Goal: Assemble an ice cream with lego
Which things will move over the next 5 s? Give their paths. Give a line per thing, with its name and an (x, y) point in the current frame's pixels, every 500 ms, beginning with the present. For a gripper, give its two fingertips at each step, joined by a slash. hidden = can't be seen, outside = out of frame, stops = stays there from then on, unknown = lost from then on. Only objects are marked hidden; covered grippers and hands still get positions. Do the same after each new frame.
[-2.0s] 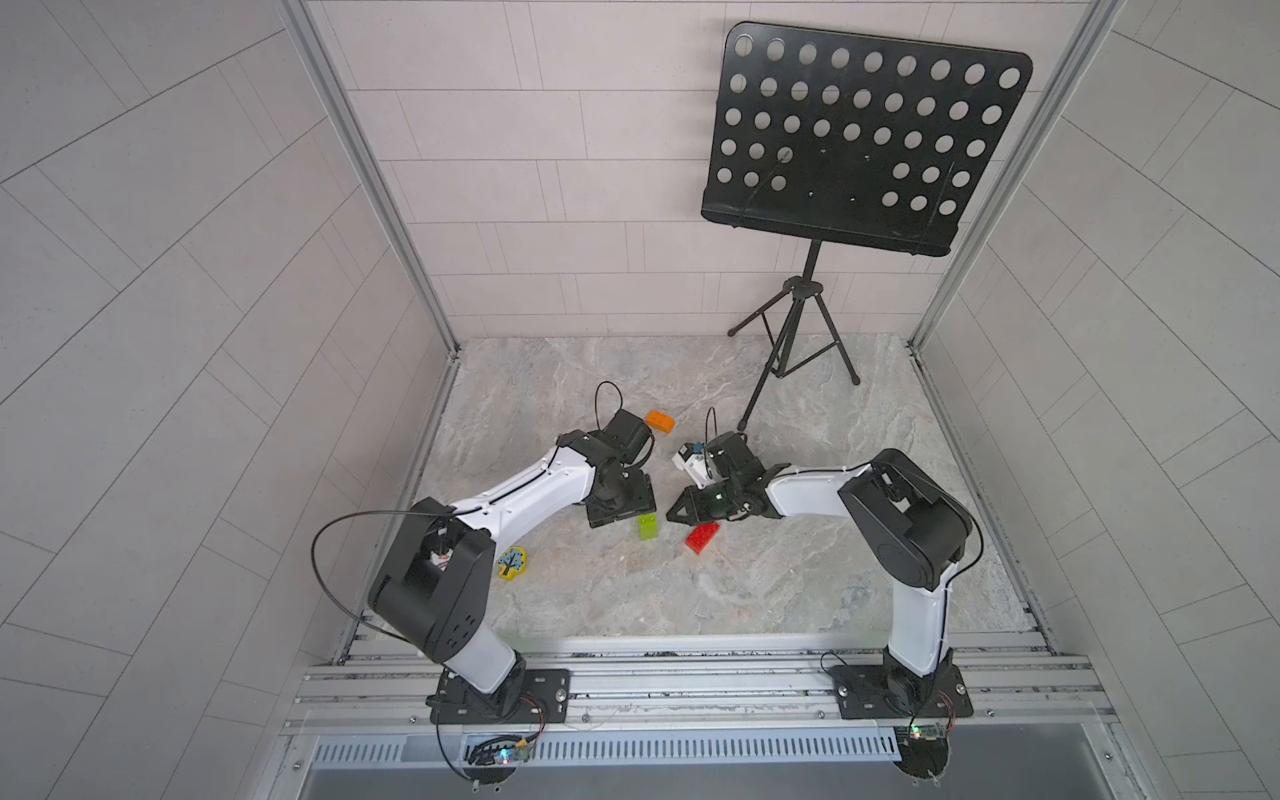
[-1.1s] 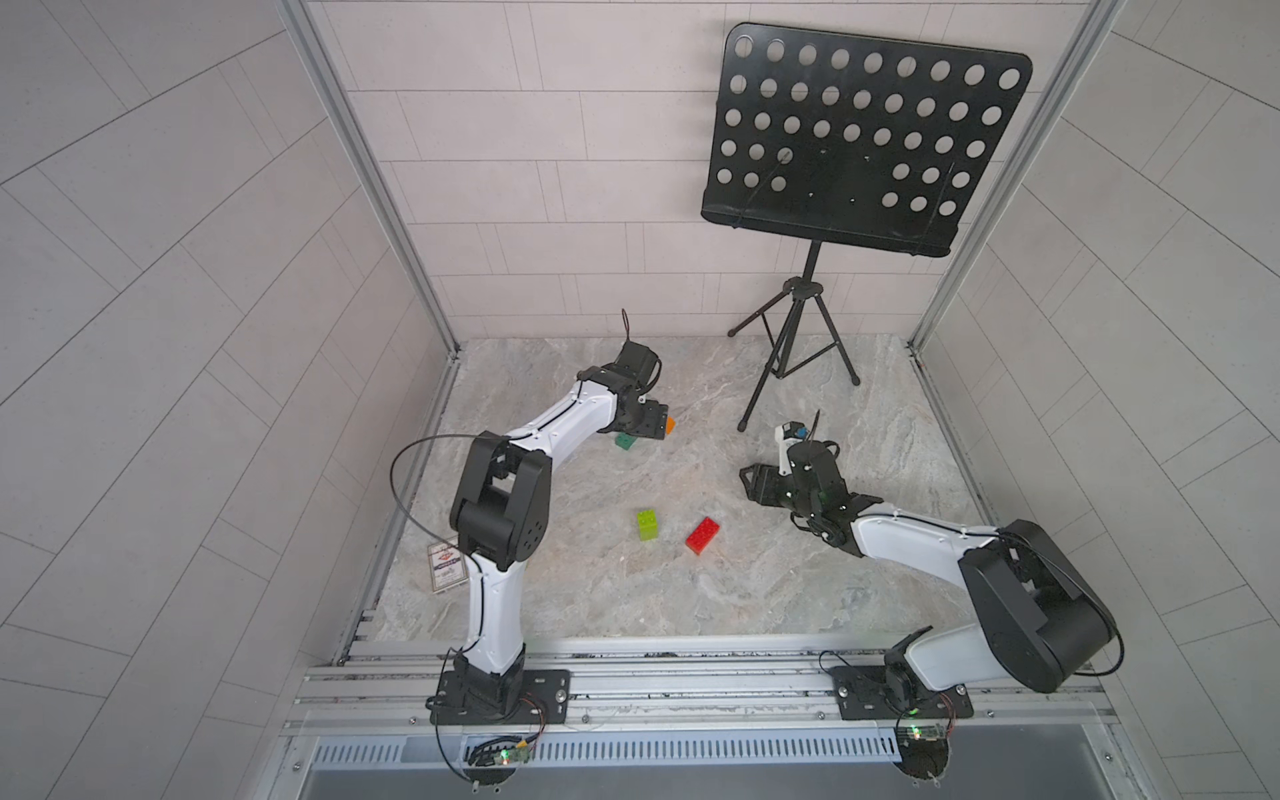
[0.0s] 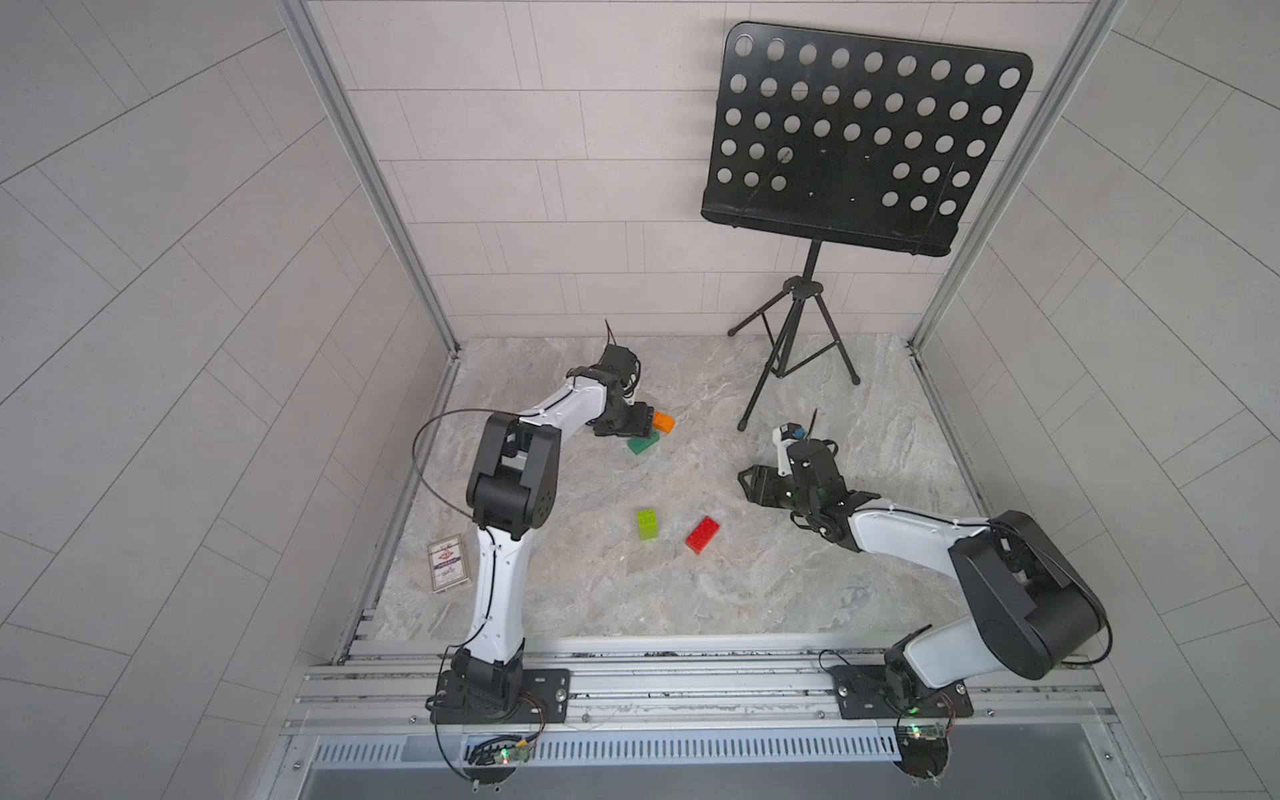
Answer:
dark green lego brick: (642, 442) (652, 444) hidden (656, 446) (656, 446) (656, 446) (656, 448) (656, 448) (656, 448) (652, 445) (606, 494)
left gripper: (626, 434)/(648, 436) (636, 440)/(660, 444) (644, 448)/(666, 452) (646, 442)/(666, 446) (648, 444)/(668, 450) (648, 444)/(668, 450) (648, 446)/(666, 452) (648, 446)/(666, 450) (648, 446)/(666, 450) (642, 443)/(662, 444) (595, 490)/(618, 490)
right gripper: (738, 474)/(746, 496) (732, 470)/(742, 492) (730, 472)/(740, 492) (730, 472)/(740, 492) (730, 472)/(740, 492) (730, 472)/(740, 492) (730, 474)/(740, 494) (730, 474)/(740, 494) (728, 474)/(738, 494) (713, 478)/(723, 491) (677, 508)/(695, 522)

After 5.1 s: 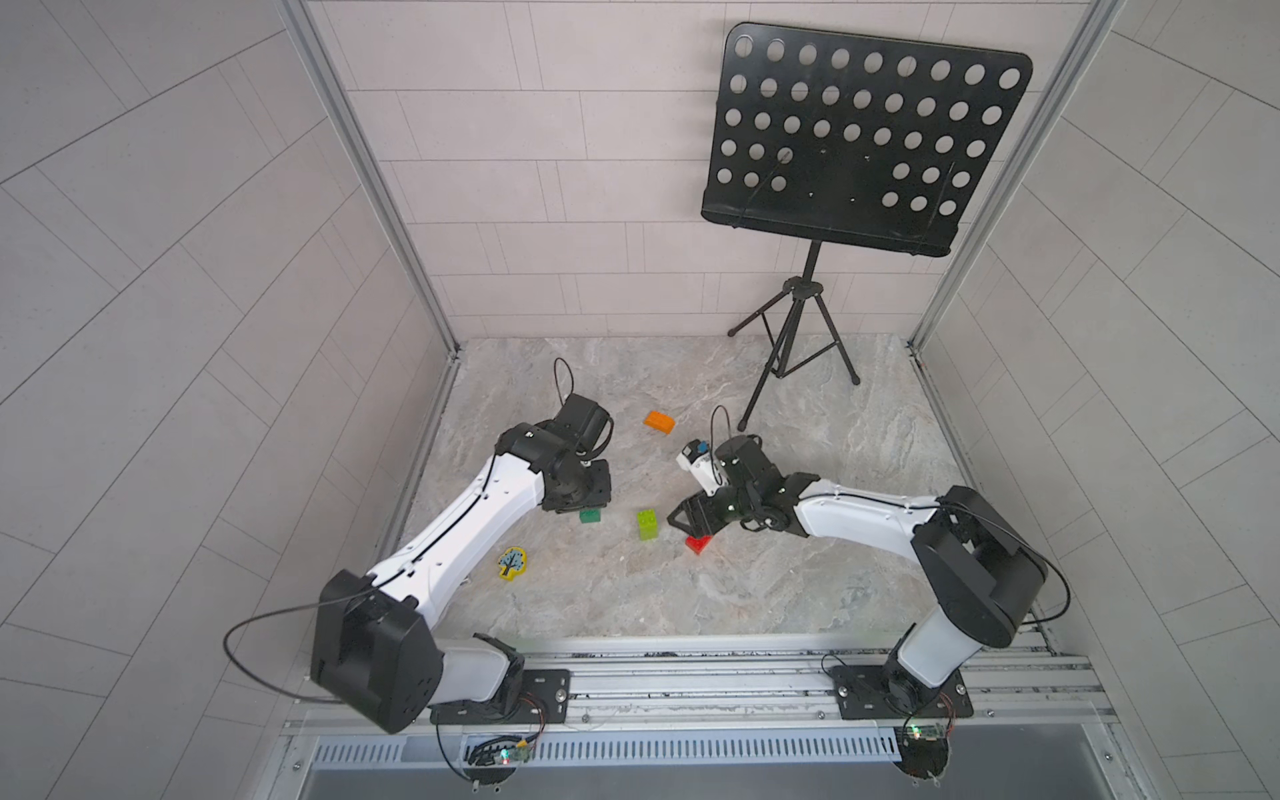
dark green lego brick: (590, 512) (556, 526) hidden hidden hidden hidden hidden (566, 518) (606, 494) (634, 469) (634, 471)
lime green lego brick: (648, 524) hidden hidden hidden (646, 512) (646, 478) (644, 474) stops
left gripper: (578, 508)/(602, 508) (544, 528)/(566, 526) (538, 526)/(560, 524) (540, 526)/(562, 524) (540, 526)/(562, 524) (542, 526)/(564, 524) (544, 526)/(566, 524) (554, 522)/(576, 520) (596, 492)/(618, 491) (624, 464)/(645, 462) (624, 465)/(644, 464)
right gripper: (666, 518)/(686, 534) (634, 519)/(653, 544) (634, 525)/(658, 540) (626, 532)/(658, 530) (632, 516)/(658, 512) (634, 482)/(658, 480) (628, 478)/(658, 478) (634, 460)/(656, 466) (674, 463)/(682, 471) (657, 470)/(664, 478) (644, 473)/(652, 480)

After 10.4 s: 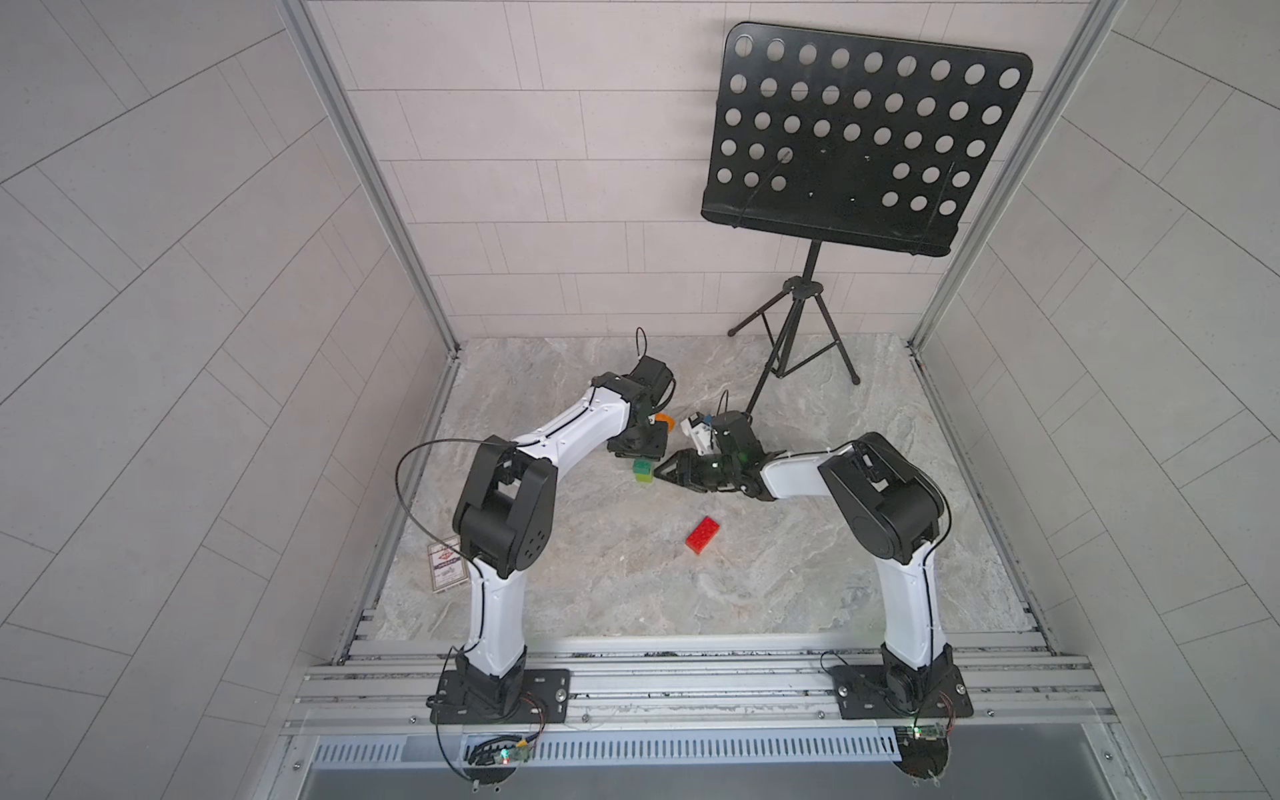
lime green lego brick: (644, 470) (644, 470) (644, 470) (644, 470) (644, 470) (631, 488) (612, 508) (606, 514) hidden (604, 506) (622, 511)
left gripper: (634, 458)/(654, 460) (633, 461)/(655, 463) (621, 454)/(652, 456) (612, 453)/(649, 454) (610, 456)/(648, 455) (609, 468)/(647, 464) (604, 478)/(644, 474) (580, 486)/(619, 476) (532, 508)/(567, 482) (513, 527)/(553, 482) (549, 527)/(593, 480)
right gripper: (652, 470)/(660, 478) (652, 470)/(660, 478) (652, 470)/(660, 477) (652, 470)/(660, 476) (652, 470)/(660, 476) (652, 470)/(660, 476) (652, 470)/(660, 476) (639, 480)/(648, 490) (605, 504)/(620, 526) (598, 513)/(614, 539) (625, 514)/(635, 534)

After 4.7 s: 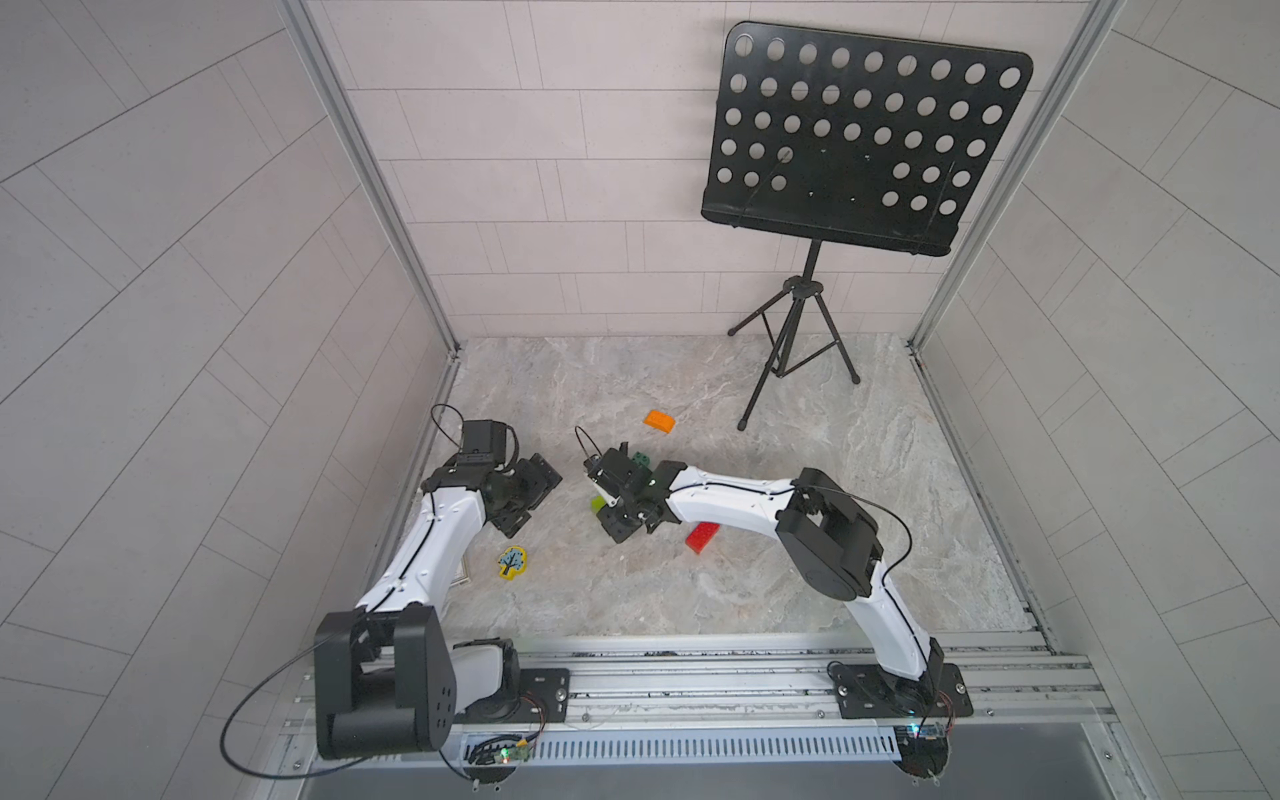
lime green lego brick: (604, 506) (634, 514) (635, 505) (635, 494) (632, 480) hidden hidden (646, 494) stops
left gripper: (514, 534)/(558, 480) (572, 522)/(616, 480) (589, 513)/(627, 481) (604, 500)/(636, 479) (619, 487)/(642, 476) (638, 502)/(660, 498) (631, 501)/(660, 496) (627, 465)/(658, 455) (621, 457)/(649, 450) (615, 450)/(640, 446) (612, 448)/(634, 446)
right gripper: (602, 512)/(618, 538) (640, 516)/(646, 532) (641, 507)/(644, 522) (649, 495)/(656, 512) (690, 472)/(716, 497) (732, 452)/(748, 474) (732, 452)/(748, 474) (727, 454)/(742, 475) (712, 462)/(724, 479) (696, 471)/(706, 483) (682, 481)/(689, 488)

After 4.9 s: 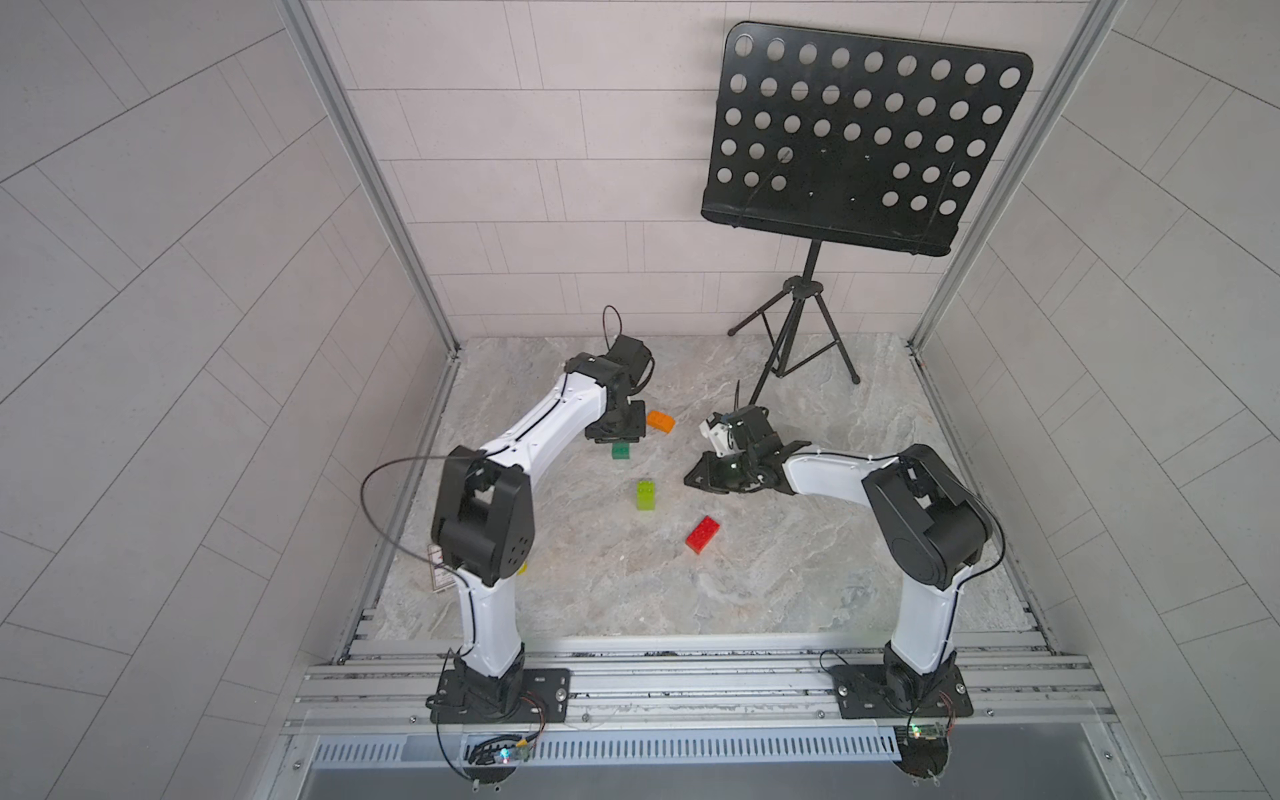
dark green lego brick: (620, 448) (631, 472) (642, 496) stops
left gripper: (610, 444)/(632, 442) (621, 466)/(643, 464) (632, 488)/(654, 486) stops
right gripper: (684, 478)/(692, 486) (672, 491)/(679, 498) (660, 504)/(666, 510) stops

